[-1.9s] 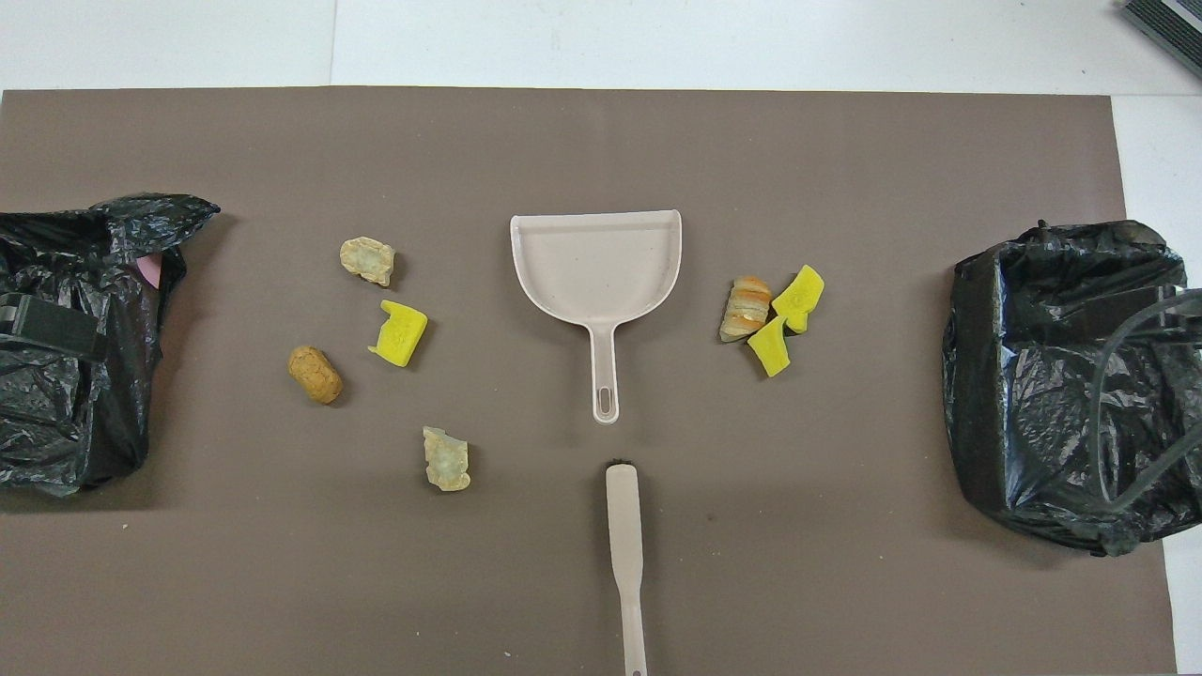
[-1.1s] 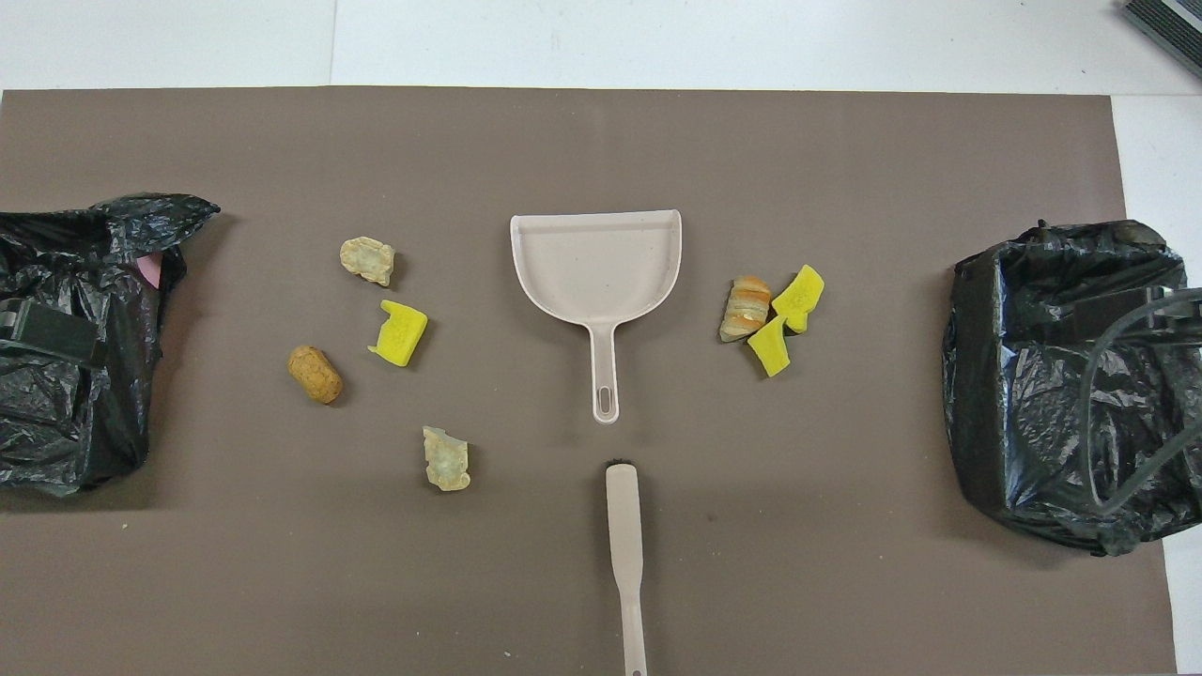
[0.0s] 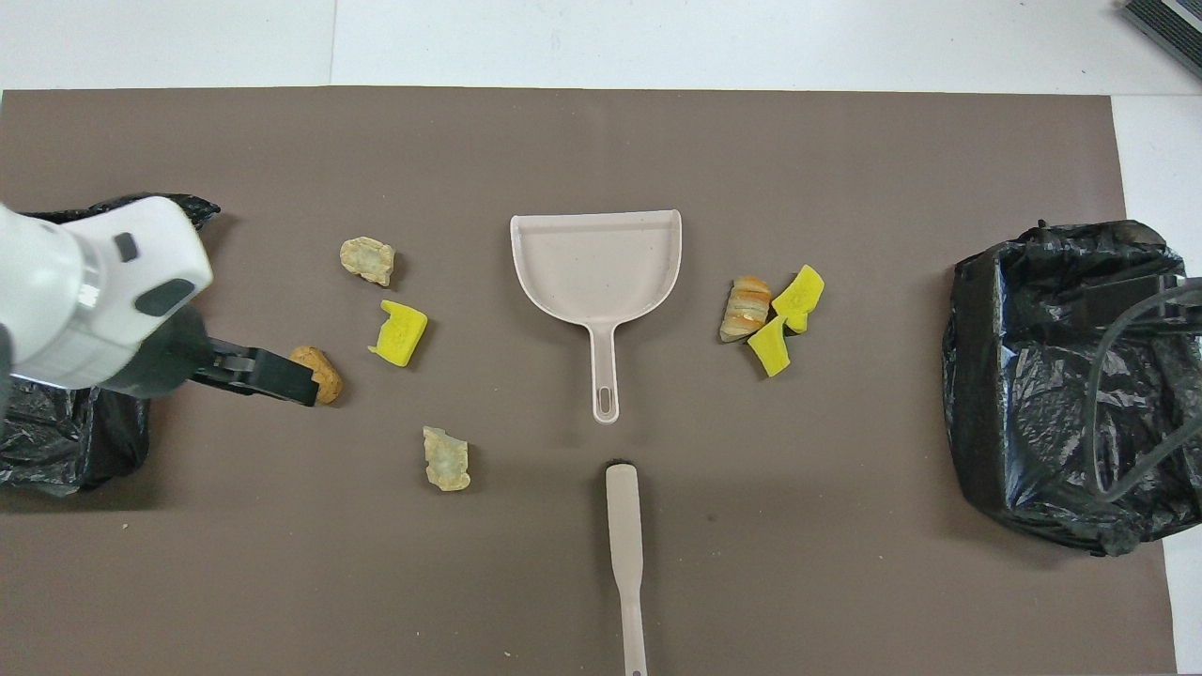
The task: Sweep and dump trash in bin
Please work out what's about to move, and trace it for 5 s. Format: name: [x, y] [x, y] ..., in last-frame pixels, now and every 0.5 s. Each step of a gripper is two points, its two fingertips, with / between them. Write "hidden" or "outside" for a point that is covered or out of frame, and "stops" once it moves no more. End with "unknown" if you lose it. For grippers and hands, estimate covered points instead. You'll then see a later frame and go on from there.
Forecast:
beige hand brush: [627, 573] [627, 573] [627, 573] [627, 573] [627, 573] [627, 573] [627, 573] [626, 573] [508, 509] [387, 445] [312, 387]
robot's left gripper: [313, 392]/[229, 377] [473, 455]/[389, 441] [591, 525]/[510, 514] [663, 577]/[586, 573] [667, 629]/[593, 619] [659, 629]/[600, 621] [639, 619]/[610, 615] [595, 594]/[575, 592] [514, 556]/[492, 557] [396, 478]/[374, 485] [298, 392]/[277, 395]
robot's right gripper: outside/[1088, 313] outside/[1107, 309] outside/[1110, 309] outside/[1108, 311] outside/[1107, 312] outside/[1103, 319] outside/[1101, 324] outside/[1104, 332] outside/[1104, 334] [1157, 345]/[1045, 345] [850, 304]/[754, 301]

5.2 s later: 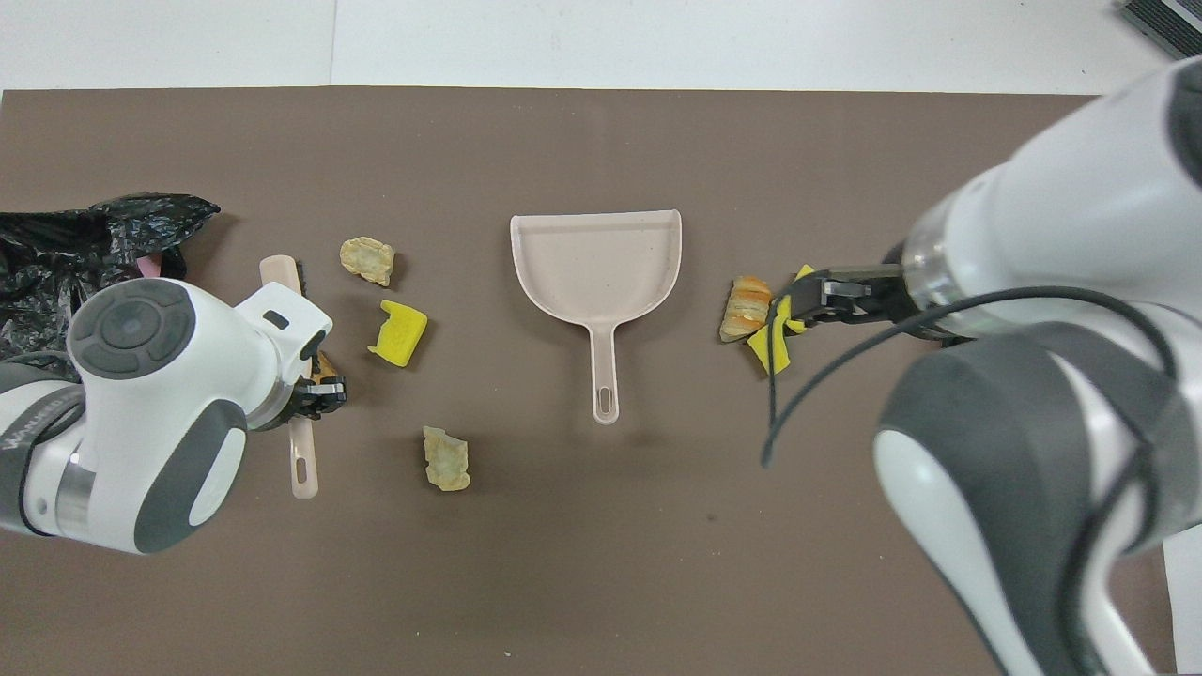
beige dustpan: [597, 282] [597, 282] [597, 282] [601, 283] [613, 294] [605, 339] [603, 382] [597, 404] [583, 409] stops
beige hand brush: [291, 368] [274, 322] [295, 307] [332, 358] [300, 376] [233, 428] [259, 452] [347, 477] [424, 485] [505, 493] [439, 406]
small striped pastry: [368, 259] [369, 259] [373, 262] [449, 318] [465, 327] stops
yellow sponge piece: [398, 332] [398, 332] [398, 332] [413, 367] [428, 392] [428, 392] [428, 392] [432, 392] [503, 391] [574, 386] [596, 385]
brown nugget: [316, 374] [316, 374] [316, 374] [320, 378] [321, 379] [321, 379] [321, 379] [379, 389] [451, 387] [525, 384] [546, 386]
small croissant piece: [445, 458] [445, 458] [445, 458] [445, 458] [445, 458] [445, 458] [445, 458] [446, 458] [474, 452] [553, 456] [577, 455]
robot's left gripper: [287, 372]/[266, 373] [277, 331]/[259, 325] [306, 363]/[290, 353] [347, 416]/[334, 402] [270, 412]/[253, 400] [228, 470]/[207, 467] [269, 491]/[248, 491] [377, 521]/[356, 524] [440, 522]/[420, 525] [537, 532]/[518, 530] [468, 447]/[447, 447]
robot's right gripper: [746, 297]/[660, 291] [650, 332]/[578, 328] [645, 361]/[581, 362] [620, 371]/[597, 372] [660, 380]/[635, 384] [733, 387]/[719, 409] [728, 372]/[726, 397] [713, 387]/[713, 411] [698, 402]/[696, 425] stops

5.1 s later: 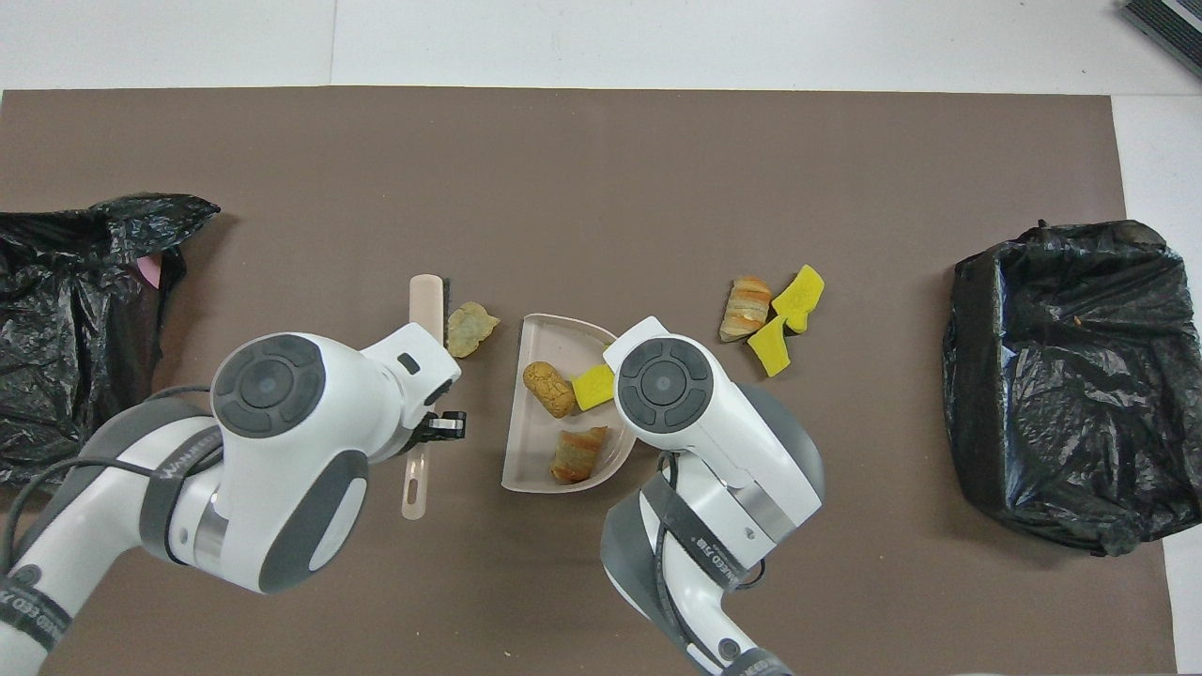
beige dustpan: [580, 407] [580, 407] [579, 407] [579, 407] [579, 407] [735, 370] [972, 337] [1172, 364] [1163, 389] [1166, 395] [1186, 436]
beige hand brush: [423, 387] [377, 373] [417, 395] [473, 427] [445, 415] [477, 462] [520, 523] [542, 547] stops
small striped pastry: [470, 329] [470, 329] [496, 343] [565, 381] [565, 379] [713, 338] [944, 299] [1138, 322] [1097, 361] [1061, 365] [1054, 367]
yellow sponge piece: [599, 385] [601, 387] [599, 389] hidden hidden hidden [1015, 360] [1191, 388] [1157, 414] [1116, 400] [1107, 394]
brown nugget: [548, 387] [554, 385] [558, 393] [574, 415] [573, 415] [727, 380] [962, 349] [1147, 375] [1098, 412] [1067, 414] [1055, 412]
small croissant piece: [580, 454] [575, 454] [575, 455] [580, 458] [580, 458] [727, 429] [954, 403] [1146, 425] [1118, 454] [1087, 466] [1085, 475]
robot's left gripper: [440, 431]/[420, 431] [381, 417]/[364, 411] [468, 463]/[452, 452] [455, 461]/[439, 451] [421, 440]/[401, 438] [486, 523]/[466, 524] [547, 577]/[527, 579] [558, 583]/[536, 585] [582, 555]/[509, 564] [498, 434]/[422, 448] [348, 332]/[264, 340]
robot's right gripper: [698, 402]/[696, 425] [697, 419]/[692, 442] [697, 419]/[692, 442] [697, 419]/[692, 442] [751, 407]/[744, 431] [954, 372]/[945, 400] outside outside outside outside outside

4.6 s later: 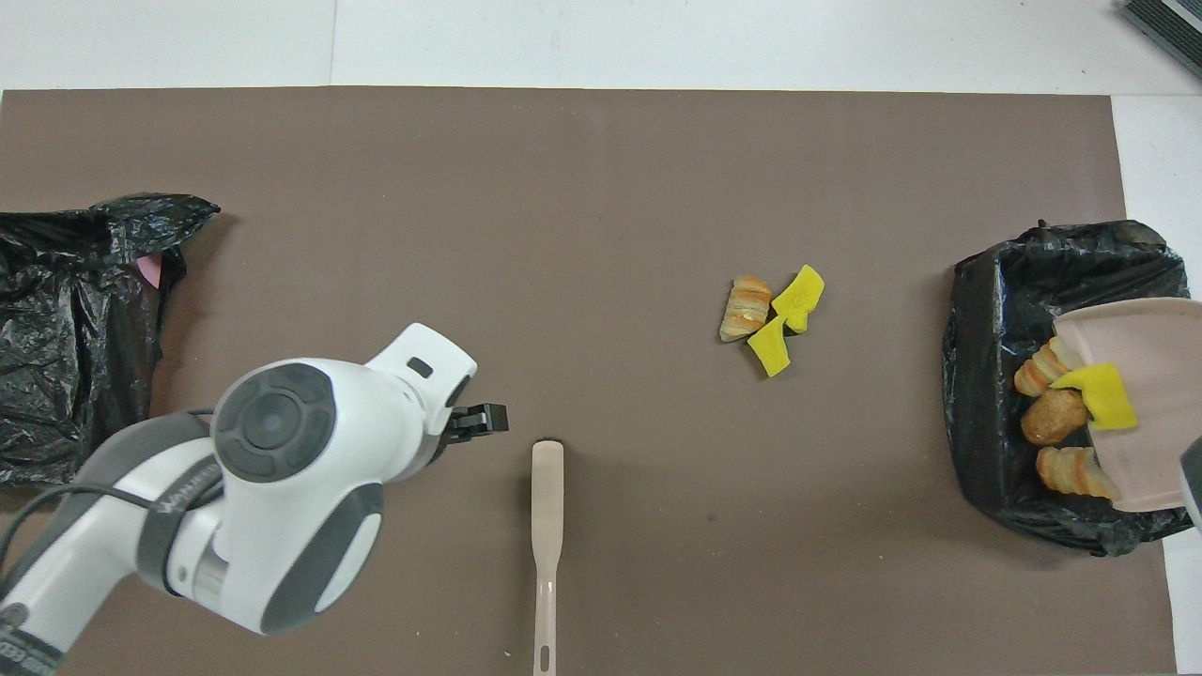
beige dustpan: [1168, 398] [1193, 450] [1079, 371] [928, 279] [747, 211] [624, 203] [543, 202] [537, 225] [537, 237] stops
robot's left gripper: [459, 402]/[381, 416] [313, 317]/[226, 322] [209, 325]/[114, 322] [165, 328]/[66, 325] [168, 329]/[69, 326] [178, 334]/[79, 330] [182, 340]/[84, 334] [182, 340]/[83, 334] [189, 330]/[91, 325] [346, 298]/[258, 286] [482, 287]/[403, 281]
robot's right gripper: outside outside outside [1045, 364]/[1020, 386] [788, 331]/[761, 336] [610, 305]/[584, 303] [542, 321]/[518, 318] [561, 333]/[512, 328] [587, 402]/[507, 400] [581, 567]/[504, 576] [589, 593]/[516, 600]

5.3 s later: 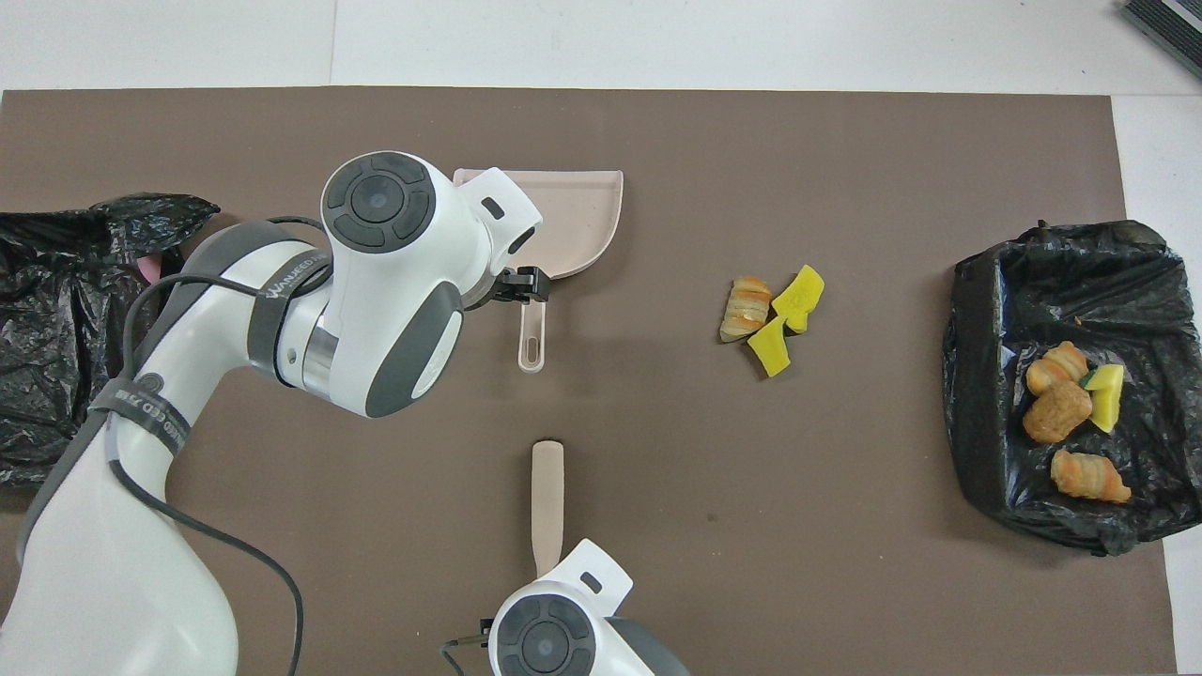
beige dustpan: [537, 237] [537, 237] [537, 237] [535, 232] [518, 214] [506, 225] [520, 298] [577, 369] [601, 373] [601, 368] [595, 364]
beige hand brush: [547, 548] [547, 548] [548, 548] [607, 536] [705, 482] [764, 449] [836, 398] [780, 409] [703, 424] [746, 402] [833, 342]
striped bread piece: [746, 308] [746, 308] [746, 308] [746, 308] [746, 308] [746, 308] [734, 307] [713, 305] [687, 298] [687, 297] [676, 301]
yellow sponge piece: [798, 297] [798, 297] [798, 297] [798, 297] [798, 297] [798, 297] [789, 297] [774, 297] [761, 296] [761, 276] [742, 288]
yellow sponge piece: [770, 346] [770, 346] [770, 346] [770, 346] [770, 346] [770, 346] [757, 345] [722, 346] [640, 359] [624, 362] [617, 361]
robot's left gripper: [523, 293]/[449, 289] [547, 310]/[476, 305] [562, 321]/[496, 319] [541, 328]/[518, 328] [498, 319]/[474, 314] [420, 343]/[397, 330] [420, 391]/[405, 370] [480, 430]/[471, 407] [493, 425]/[485, 402] [491, 415]/[483, 393] [489, 414]/[480, 392]
robot's right gripper: [590, 615]/[519, 621] [571, 619]/[539, 621] [568, 617]/[548, 619] [628, 620]/[606, 620] [739, 544]/[716, 543] [892, 459]/[870, 463] [901, 454]/[881, 461] [822, 466]/[804, 473] [732, 493]/[715, 499] [845, 454]/[826, 459] [893, 368]/[875, 377]

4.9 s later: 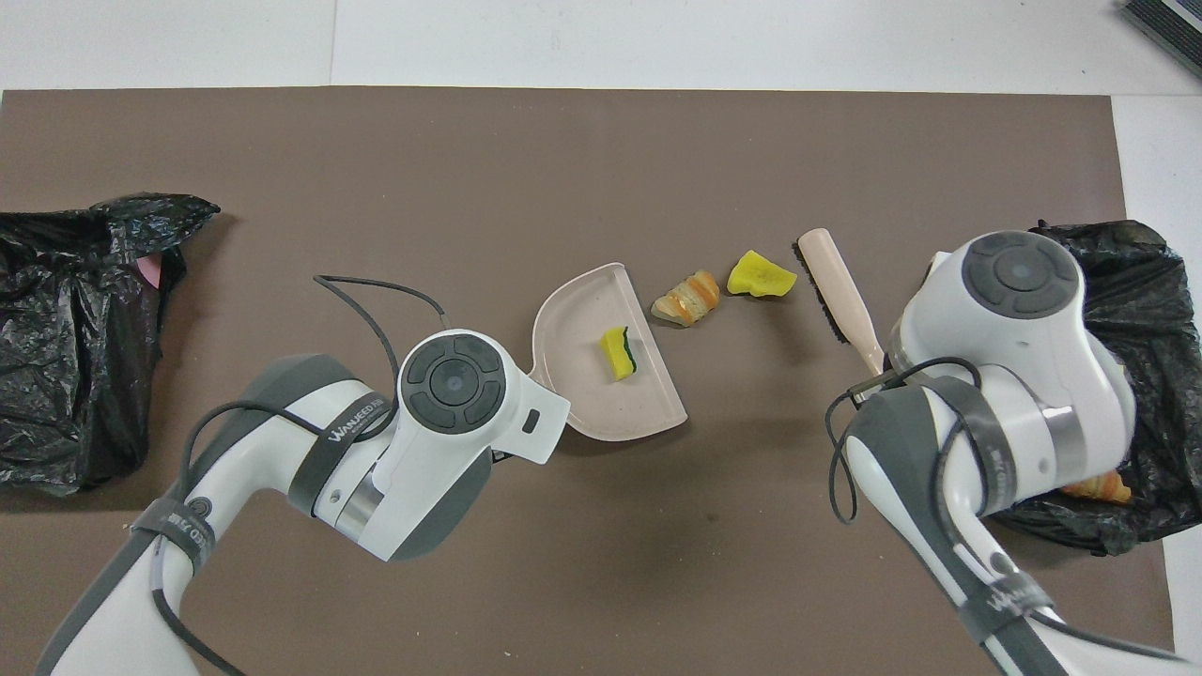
beige dustpan: [594, 362] [599, 368] [605, 374] [609, 366] [594, 333] [539, 298] [382, 267] [211, 279] [114, 303] [44, 325] [4, 338]
beige hand brush: [858, 330] [765, 372] [671, 413] [679, 416] [728, 435] [747, 515] [664, 552] [644, 549] [636, 546] stops
striped bread piece: [687, 299] [646, 306] [605, 314] [611, 308] [616, 273] [558, 234] [414, 201] [257, 213] [157, 238] [66, 262] [13, 273]
yellow sponge piece: [761, 276] [693, 319] [626, 362] [615, 353] [592, 327] [531, 290] [379, 259] [213, 270] [137, 287] hidden hidden
yellow sponge piece: [618, 353] [615, 382] [612, 411] [618, 404] [612, 374] [550, 339] [389, 313] [215, 326] [137, 346] hidden hidden
robot's left gripper: [488, 414]/[480, 391] [490, 416]/[482, 394] [495, 418]/[490, 395] [502, 395]/[495, 373] [472, 372]/[465, 350] [390, 328]/[385, 304] [233, 296]/[231, 270] [43, 304]/[44, 277] outside outside outside
robot's right gripper: [905, 387]/[885, 395] [807, 391]/[791, 400] [714, 475]/[697, 483] [759, 499]/[738, 507] [767, 528]/[744, 530] [765, 628]/[740, 630] [684, 628]/[661, 629] [663, 621]/[642, 622] [652, 614]/[632, 615] [658, 606]/[594, 609] [684, 534]/[605, 537]

